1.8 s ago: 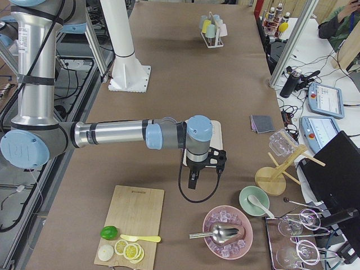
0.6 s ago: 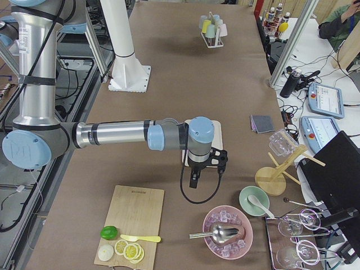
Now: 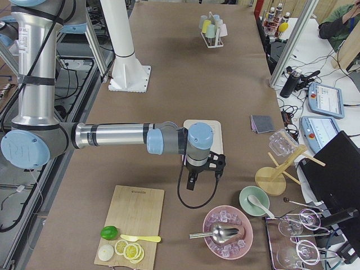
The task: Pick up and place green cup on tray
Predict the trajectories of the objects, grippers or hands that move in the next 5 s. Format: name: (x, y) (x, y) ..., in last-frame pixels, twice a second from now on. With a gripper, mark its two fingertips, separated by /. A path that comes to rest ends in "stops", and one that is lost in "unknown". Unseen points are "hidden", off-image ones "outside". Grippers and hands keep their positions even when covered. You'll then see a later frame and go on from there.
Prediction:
cream rectangular tray: (203, 143) (203, 143) (203, 143) (203, 143) (203, 143) (203, 143) (203, 143) (203, 143) (203, 140) (204, 135) (210, 125)
robot's left gripper: outside/(199, 5) (206, 3)/(200, 12) (208, 11)/(199, 18) (212, 24)/(201, 26) (214, 31)/(203, 29) (212, 34)/(202, 32) (213, 35)/(203, 32) (213, 34)/(204, 32) (214, 33)/(205, 31) stops
robot's right gripper: (196, 168)/(192, 186) (197, 164)/(193, 182) (192, 165)/(191, 181) (196, 165)/(197, 181) (210, 160)/(210, 175) (207, 158)/(206, 172) (205, 156)/(205, 170) (204, 159)/(204, 168) (204, 161)/(204, 163) (205, 159)/(205, 160) (212, 149)/(212, 149)

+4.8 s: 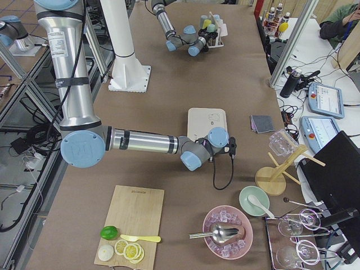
pale green cup: (211, 29) (211, 28) (211, 26) (210, 20) (208, 19) (205, 21) (203, 25) (202, 37) (201, 49) (204, 54) (210, 55)
cream rectangular tray: (208, 130) (216, 113) (222, 99) (221, 87) (220, 83) (217, 82) stops
robot's left gripper: (216, 31)/(206, 29) (215, 31)/(208, 29) (215, 29)/(207, 27) (214, 21)/(206, 20) (209, 18)/(201, 19) (201, 21)/(195, 28) (201, 34)/(199, 42) (197, 49)/(197, 56) (198, 53)/(199, 59) (209, 54)/(210, 60) (211, 59)/(210, 65)
robot's right gripper: (209, 153)/(209, 153) (223, 135)/(223, 136) (227, 116)/(227, 116) (224, 103)/(224, 103) (222, 94)/(222, 94) (218, 93)/(218, 93) (217, 94)/(217, 94) (227, 91)/(228, 102) (238, 96)/(239, 109) (243, 111)/(248, 124) (245, 141)/(252, 157)

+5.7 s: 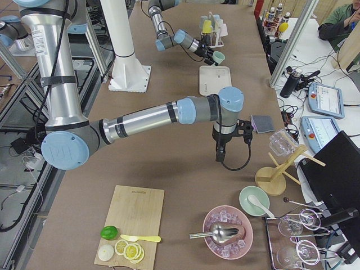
pale green cup: (217, 58) (218, 62) (220, 65) (221, 69) (219, 72) (218, 74) (218, 74) (218, 74) (217, 74) (216, 75) (215, 76)
robot's left gripper: (218, 60)/(217, 66) (220, 64)/(219, 70) (222, 67)/(221, 73) (222, 70)/(221, 76) (220, 74)/(219, 79) (218, 75)/(217, 81) (218, 75)/(218, 81) (219, 75)/(218, 81) (218, 75)/(218, 81) (218, 74)/(217, 82) (218, 72)/(216, 79)
robot's right gripper: (218, 143)/(218, 161) (213, 157)/(213, 174) (209, 162)/(207, 180) (200, 164)/(197, 183) (200, 166)/(197, 185) stops

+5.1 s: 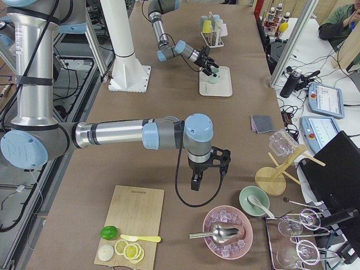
robot's left gripper: (218, 69)/(216, 77) (218, 60)/(215, 68) (227, 50)/(224, 58) (238, 37)/(235, 44) (236, 20)/(235, 27) (224, 9)/(225, 15) (213, 5)/(215, 9) outside/(206, 3) outside/(202, 2) outside outside
robot's right gripper: (202, 168)/(197, 187) (202, 168)/(197, 188) (202, 168)/(197, 188) (202, 169)/(197, 189) (206, 172)/(202, 193) (212, 174)/(208, 194) (214, 170)/(213, 190) stops

